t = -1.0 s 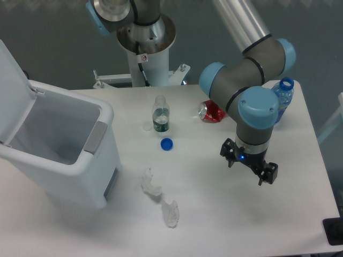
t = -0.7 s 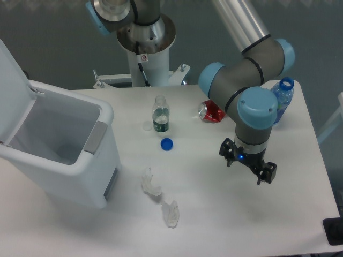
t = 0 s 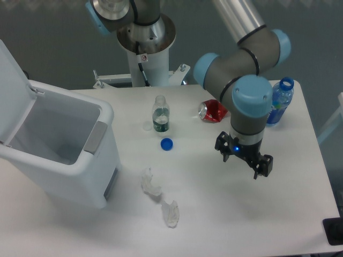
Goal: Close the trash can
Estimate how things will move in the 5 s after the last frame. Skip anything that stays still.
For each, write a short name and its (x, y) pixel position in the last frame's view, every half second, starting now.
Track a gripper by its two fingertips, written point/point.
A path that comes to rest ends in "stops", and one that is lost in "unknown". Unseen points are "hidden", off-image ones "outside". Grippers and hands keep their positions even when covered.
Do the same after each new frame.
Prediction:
white trash can lid: (5, 91) (5, 91) (5, 91) (5, 91) (5, 91) (5, 91) (5, 91) (6, 92) (8, 93) (10, 95) (18, 100)
gripper: (256, 177)/(229, 160) (248, 161)/(217, 148) (194, 134)/(174, 128) (115, 87)/(111, 86) (47, 52)/(46, 52) outside outside outside outside outside (13, 79)/(12, 79)

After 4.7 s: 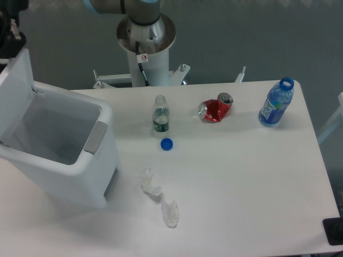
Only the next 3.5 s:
white trash can lid: (11, 95) (23, 103) (35, 112) (41, 117) (46, 122) (48, 124) stops
gripper: (0, 74)/(0, 74) (24, 84)/(24, 83) (45, 107)/(44, 106) (58, 117)/(57, 116) (74, 126)/(73, 126) (80, 132)/(79, 132) (86, 134)/(78, 130) (141, 137)/(109, 123)

